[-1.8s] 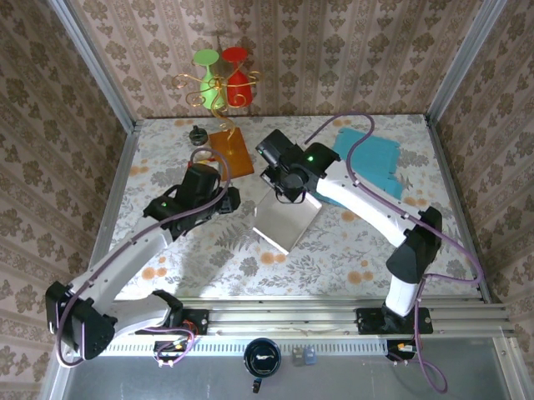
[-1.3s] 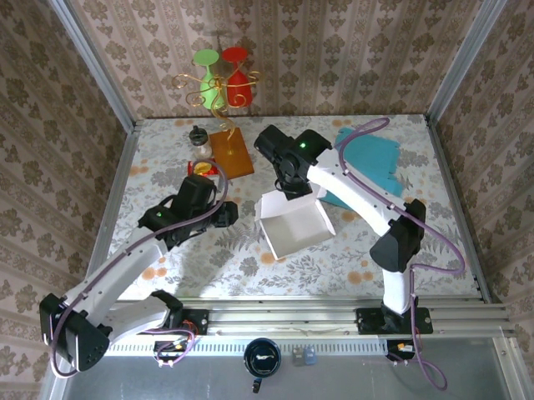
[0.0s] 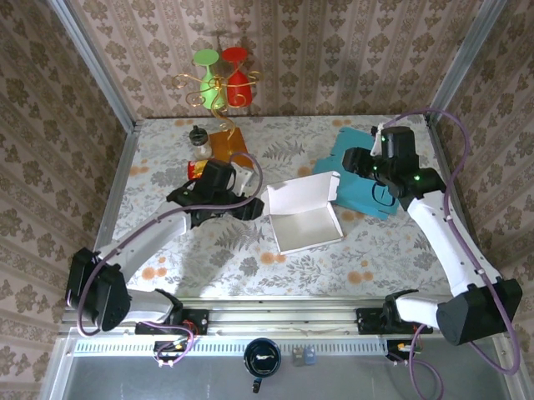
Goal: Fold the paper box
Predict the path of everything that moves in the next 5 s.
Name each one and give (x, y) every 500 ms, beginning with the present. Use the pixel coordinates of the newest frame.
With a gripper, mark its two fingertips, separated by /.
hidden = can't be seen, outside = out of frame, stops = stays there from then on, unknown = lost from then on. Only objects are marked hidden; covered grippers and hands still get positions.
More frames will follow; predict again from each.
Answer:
white paper box: (304, 212) (304, 212) (304, 212) (302, 210) (301, 208) (301, 208) (300, 207) (290, 195) (283, 190) (279, 188) (277, 186)
robot's left gripper: (246, 200)/(261, 207) (255, 196)/(267, 203) (259, 194)/(268, 200) (263, 195)/(267, 198) (264, 195)/(264, 195) (264, 195)/(265, 195) (264, 194)/(264, 195) (258, 179)/(258, 179) (246, 168)/(246, 168) stops
robot's right gripper: (347, 157)/(362, 160) (332, 186)/(346, 181) (333, 185)/(341, 180) (334, 183)/(337, 181) (332, 182)/(332, 181) (330, 182)/(333, 180) (328, 179)/(329, 179) (322, 173)/(322, 172) (308, 165)/(309, 165) (304, 167)/(305, 167) (303, 165)/(304, 165)

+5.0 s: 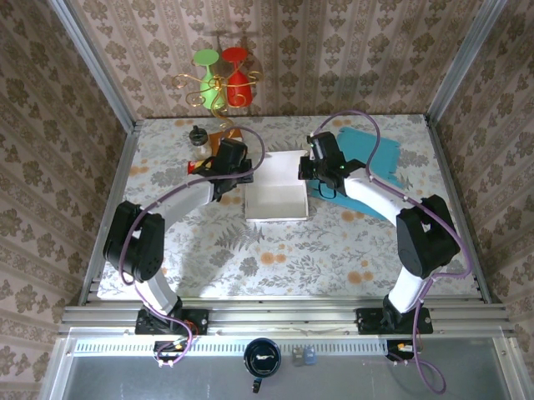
white paper box: (277, 186) (277, 189) (276, 194) (276, 199) (279, 203) (282, 207) (284, 208) (283, 211) (281, 210) (278, 212) (275, 214)
robot's left gripper: (245, 169)/(245, 169) (245, 173)/(245, 173) (246, 176)/(246, 176) (244, 182)/(244, 182) (247, 185)/(247, 185) (251, 187)/(251, 187) (253, 187)/(253, 187) (254, 184)/(254, 184) (254, 184)/(254, 184) (253, 177)/(253, 177) (251, 188)/(252, 188)
robot's right gripper: (303, 165)/(304, 165) (303, 168)/(303, 168) (304, 174)/(304, 174) (302, 181)/(303, 180) (295, 189)/(308, 187) (298, 178)/(321, 184) (319, 175)/(329, 184) (314, 192)/(320, 200) (309, 192)/(315, 200) (307, 191)/(311, 197) (305, 200)/(309, 205)

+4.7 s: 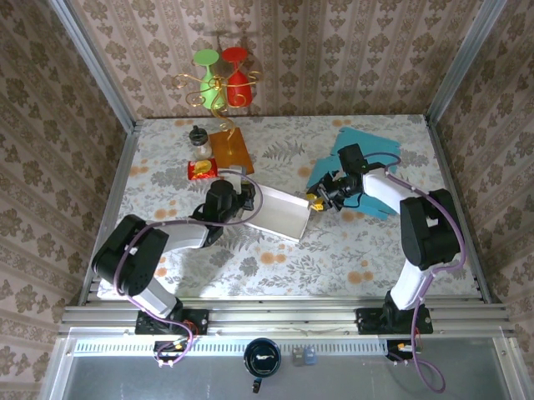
robot's left gripper: (253, 183)/(253, 183) (250, 189)/(251, 189) (247, 201)/(251, 201) (241, 209)/(253, 210) (229, 224)/(243, 224) (200, 206)/(214, 200) (230, 194)/(244, 189) (240, 203)/(250, 200) (244, 208)/(250, 206) (244, 212)/(249, 210) (244, 212)/(248, 211)
robot's right gripper: (306, 198)/(310, 204) (304, 203)/(308, 207) (303, 207)/(307, 211) (302, 209)/(306, 212) (303, 209)/(307, 213) (302, 208)/(306, 212) (302, 210)/(306, 213) (302, 211)/(306, 214) (302, 211)/(306, 214) (301, 210)/(309, 216) (299, 217)/(309, 224)

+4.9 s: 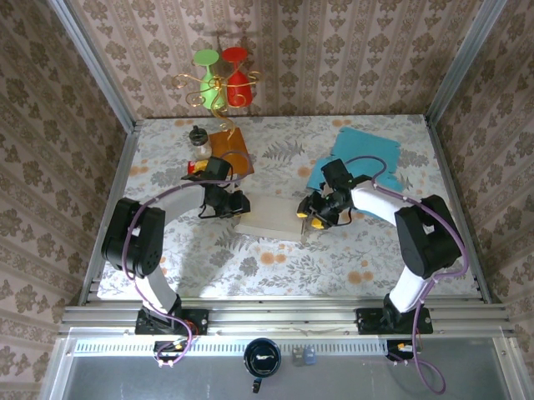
robot's left gripper: (244, 212)/(248, 211) (241, 213)/(248, 211) (237, 213)/(248, 210) (238, 221)/(247, 219) (240, 221)/(247, 220) (241, 221)/(247, 219) (242, 221)/(246, 220) (246, 221)/(247, 221) (244, 221)/(244, 221) stops
robot's right gripper: (299, 215)/(311, 223) (299, 221)/(306, 226) (299, 222)/(305, 226) (300, 222)/(305, 225) (299, 223)/(305, 226) (300, 223)/(304, 226) (300, 223)/(304, 225) (302, 219)/(316, 226) (299, 215)/(313, 223) (289, 211)/(299, 219) (285, 209)/(292, 216)

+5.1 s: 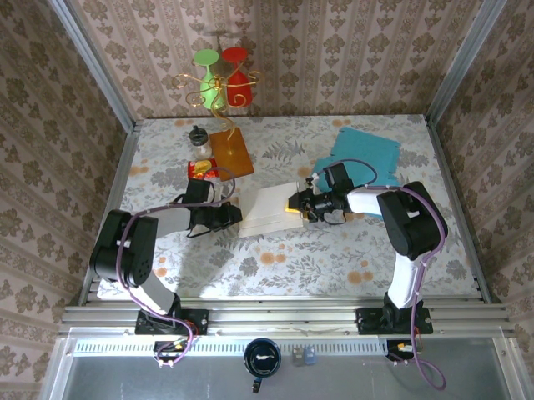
white paper box: (270, 209) (269, 207) (272, 211) (278, 218) (286, 222) (292, 222) (293, 223) (281, 209) (279, 207) stops
robot's left gripper: (240, 220)/(243, 218) (236, 206)/(245, 207) (251, 210)/(260, 226) (254, 214)/(260, 234) (257, 213)/(263, 231) (264, 215)/(267, 227) (267, 217)/(269, 227) (260, 212)/(265, 220) stops
robot's right gripper: (285, 209)/(291, 215) (285, 204)/(289, 210) (289, 205)/(293, 213) (297, 215)/(299, 224) (302, 219)/(304, 228) (306, 219)/(308, 231) (317, 212)/(319, 230) (333, 194)/(336, 207) (295, 191)/(301, 202) stops

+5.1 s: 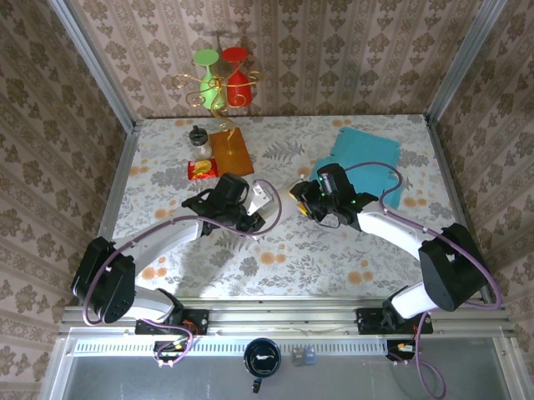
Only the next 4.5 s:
white paper box: (277, 205) (277, 205) (281, 210) (289, 222) (289, 233) stops
robot's left gripper: (257, 215)/(262, 221) (257, 214)/(262, 221) (258, 215)/(262, 222) (262, 224)/(264, 232) (263, 231)/(263, 239) stops
robot's right gripper: (292, 194)/(299, 204) (291, 194)/(296, 203) (291, 195)/(296, 202) (338, 178)/(348, 181) (328, 206)/(338, 203) (318, 217)/(328, 213) (320, 221)/(328, 216) (321, 218)/(325, 216) (322, 217)/(323, 216) (321, 212)/(322, 211)

